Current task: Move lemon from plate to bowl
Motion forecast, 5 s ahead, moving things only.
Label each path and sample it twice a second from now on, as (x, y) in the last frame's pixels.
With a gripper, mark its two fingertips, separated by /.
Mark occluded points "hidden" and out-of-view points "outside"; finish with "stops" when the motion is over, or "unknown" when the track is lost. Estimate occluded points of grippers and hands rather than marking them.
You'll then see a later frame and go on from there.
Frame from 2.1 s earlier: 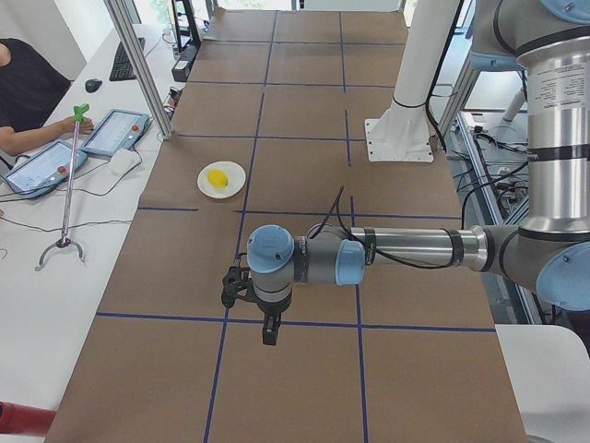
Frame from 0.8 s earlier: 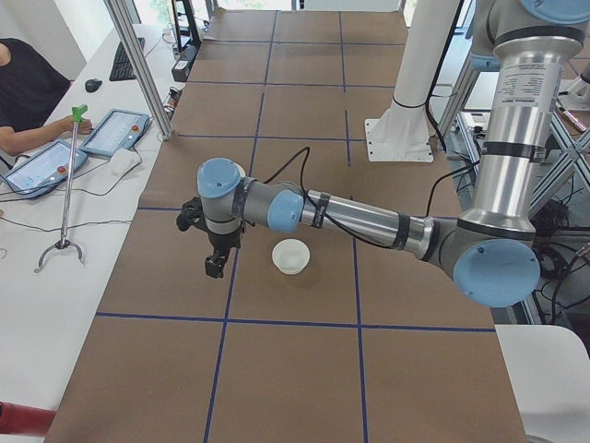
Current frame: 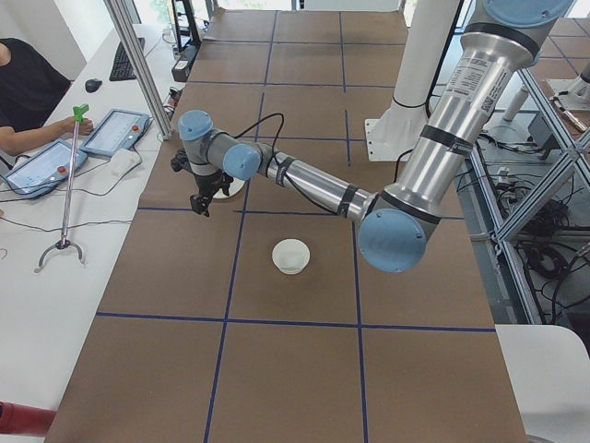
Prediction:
yellow lemon: hidden hidden hidden (218, 178) (218, 178) (216, 178) (213, 177) (223, 188) (241, 206) (260, 224) (272, 236)
robot's left gripper: (202, 199)/(220, 181) (200, 183)/(215, 166) (204, 179)/(218, 163) (207, 182)/(221, 167) (209, 184)/(222, 169) (210, 186)/(223, 172) (209, 185)/(218, 174) (208, 184)/(217, 173) (229, 204)/(237, 191) (260, 238)/(264, 223) (275, 254)/(277, 238)

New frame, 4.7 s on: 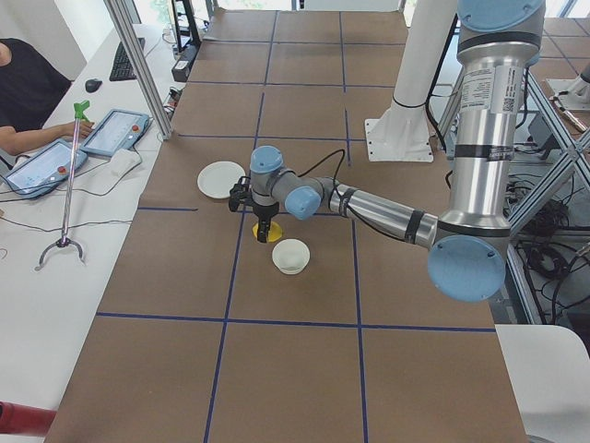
yellow lemon: (267, 232) (275, 240) (282, 248) (287, 252) (290, 255) (291, 260) (290, 261) (290, 261) hidden hidden hidden
robot's left gripper: (269, 247)/(272, 232) (277, 256)/(278, 240) (279, 261)/(281, 245) (284, 263)/(285, 247) (286, 265)/(288, 247) (287, 263)/(290, 240) (276, 262)/(283, 238) (254, 285)/(266, 258) (260, 311)/(270, 281) (273, 324)/(279, 292) (278, 329)/(283, 295)

